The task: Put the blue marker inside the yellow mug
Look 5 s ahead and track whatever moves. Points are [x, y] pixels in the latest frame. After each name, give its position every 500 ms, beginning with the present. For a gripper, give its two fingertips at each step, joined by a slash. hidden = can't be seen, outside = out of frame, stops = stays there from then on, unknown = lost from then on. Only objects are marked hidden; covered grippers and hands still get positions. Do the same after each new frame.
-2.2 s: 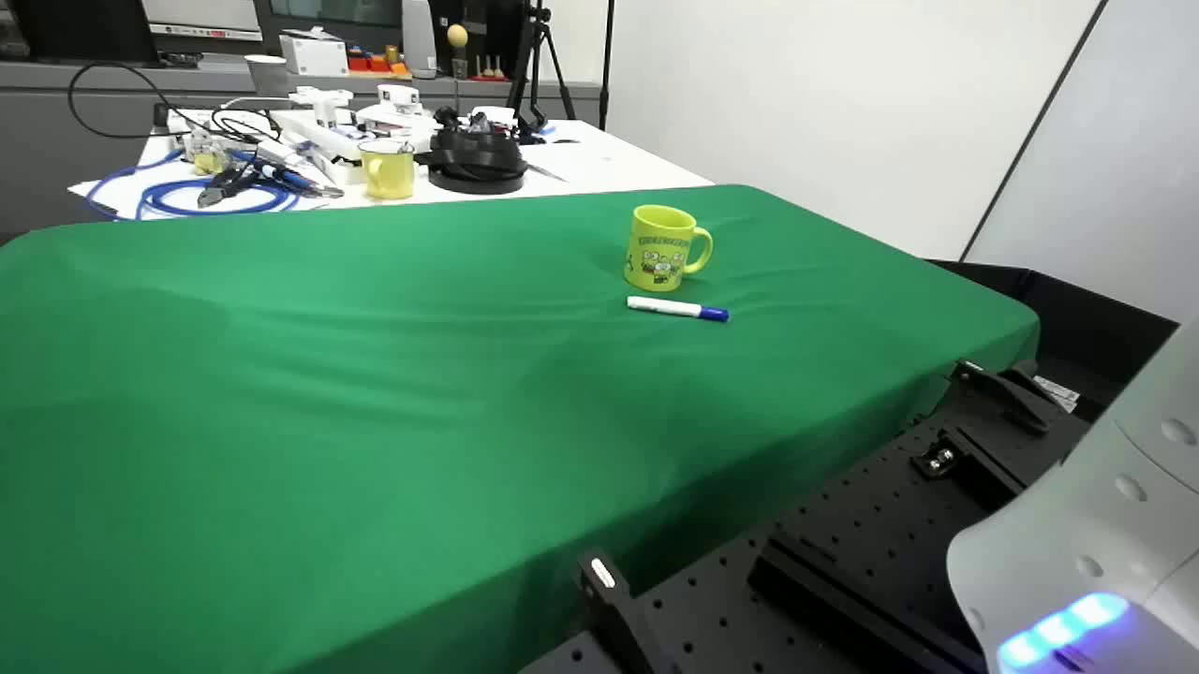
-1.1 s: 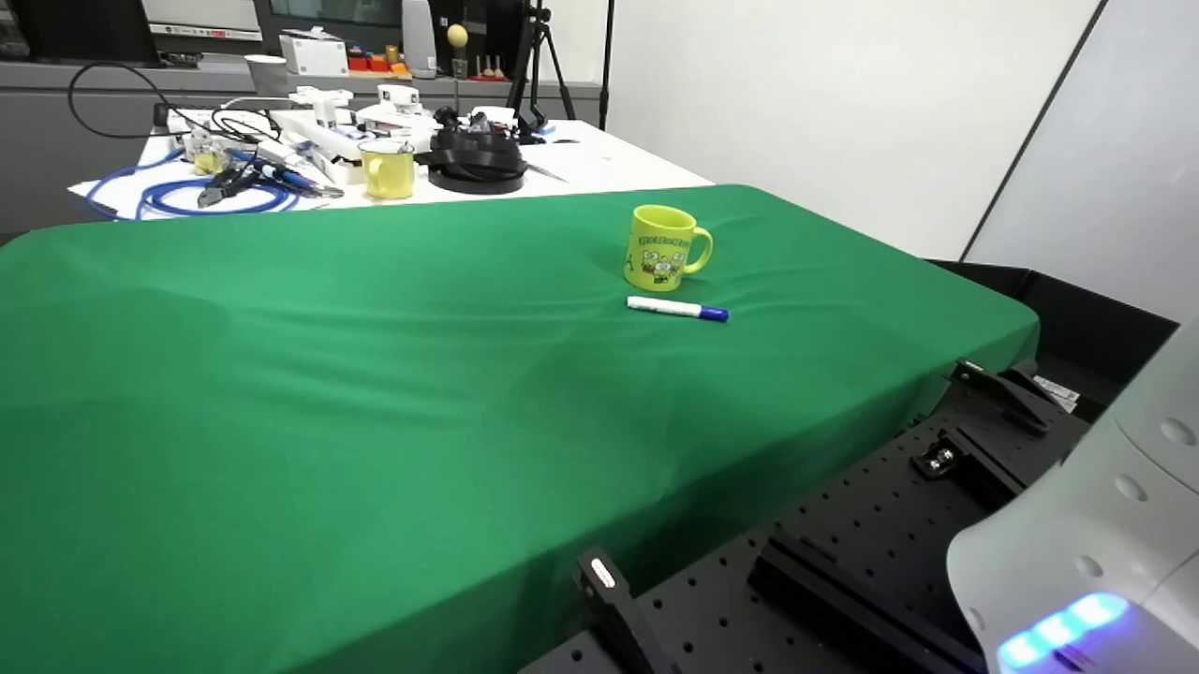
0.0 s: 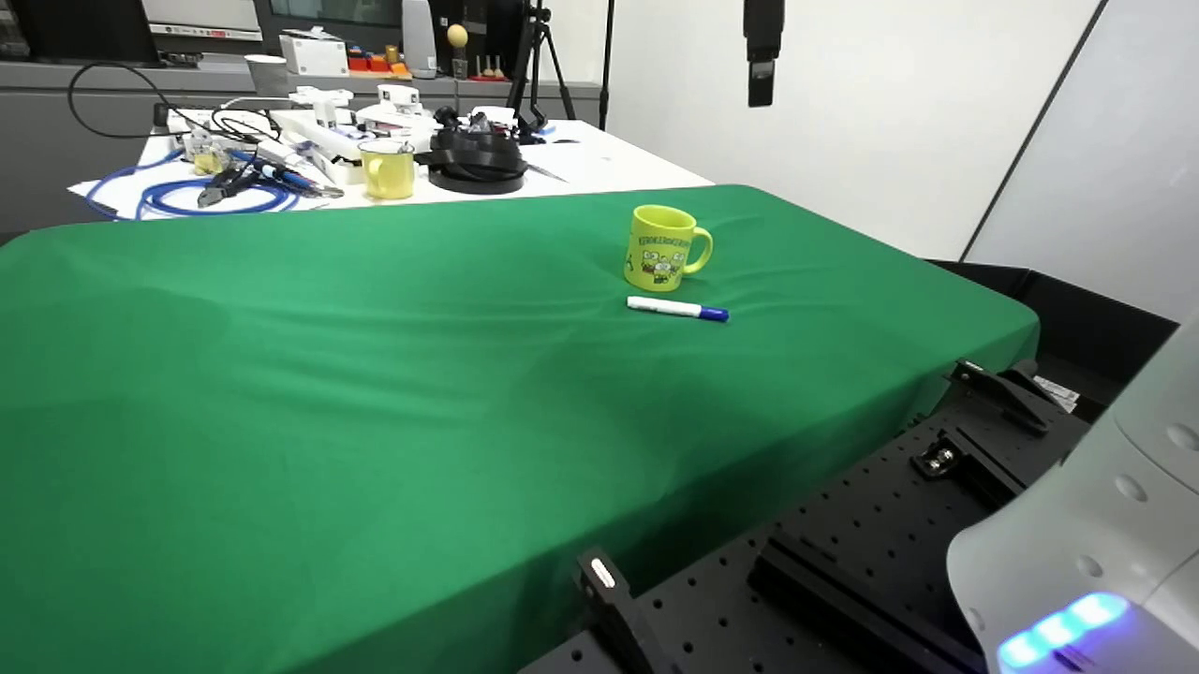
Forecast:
gripper: [756, 89]/[757, 105] [717, 119]/[728, 137] [714, 127]/[725, 147] [679, 193]/[688, 220] [655, 262]/[663, 290] [649, 282]/[658, 310] [663, 276]/[669, 304] [667, 282]/[674, 310] [667, 291]/[675, 320] [667, 300]/[672, 320] [665, 287]/[675, 316]

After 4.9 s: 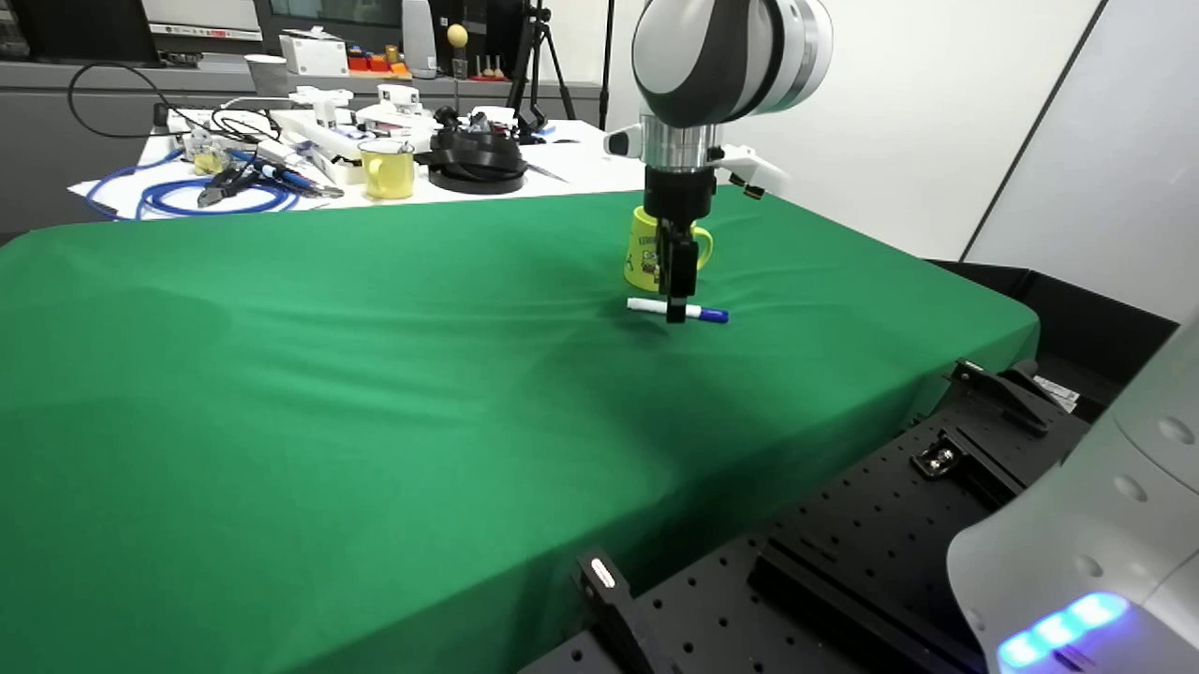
white marker with blue cap: [678, 309] [678, 310] [678, 311] [679, 309] [680, 308] [680, 293] [680, 223] [707, 174] [736, 142] [765, 111] [773, 100]
gripper: [666, 293]/[674, 318] [661, 282]/[673, 314] [656, 289]/[668, 322] [657, 307]/[663, 324] [658, 314]/[660, 320] [654, 294]/[656, 300] [647, 220]/[648, 226] [693, 170]/[692, 175] [780, 131]/[779, 136] [800, 108]/[800, 112] [748, 125]/[749, 130]

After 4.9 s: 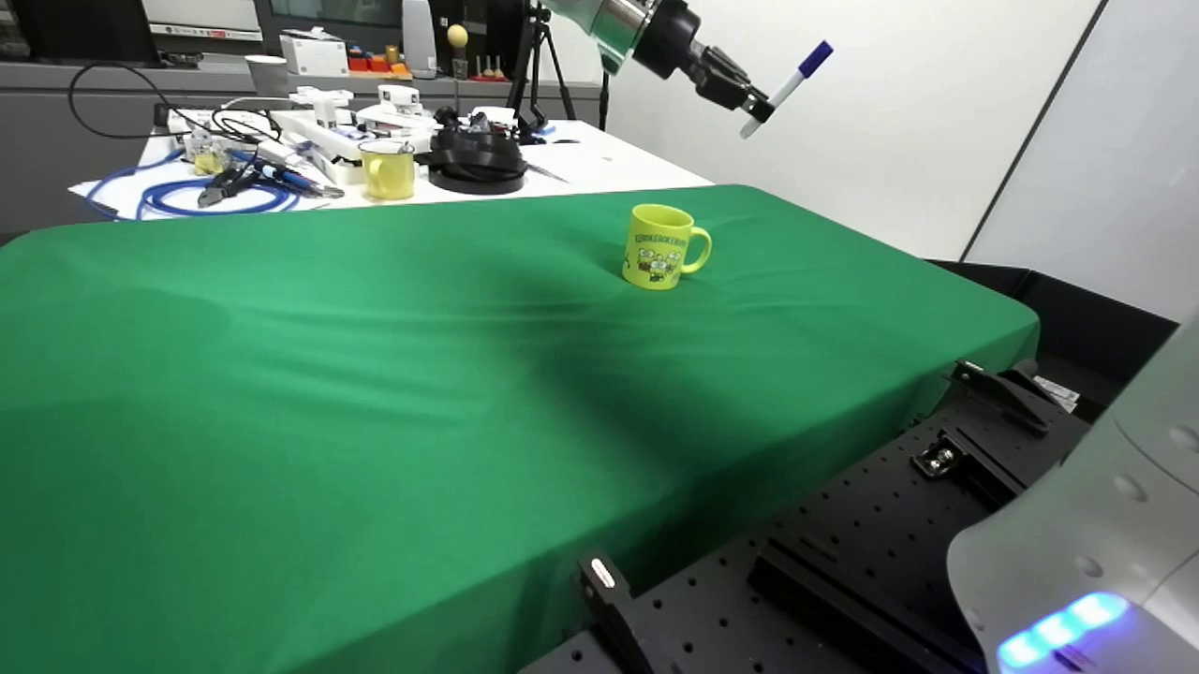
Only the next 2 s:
white marker with blue cap: [787, 88] [736, 133] [703, 169] [684, 199] [673, 221]
gripper: [766, 112]/[766, 117] [714, 156]/[714, 161] [687, 187]/[688, 191] [669, 212]/[671, 218] [647, 171]/[650, 190]

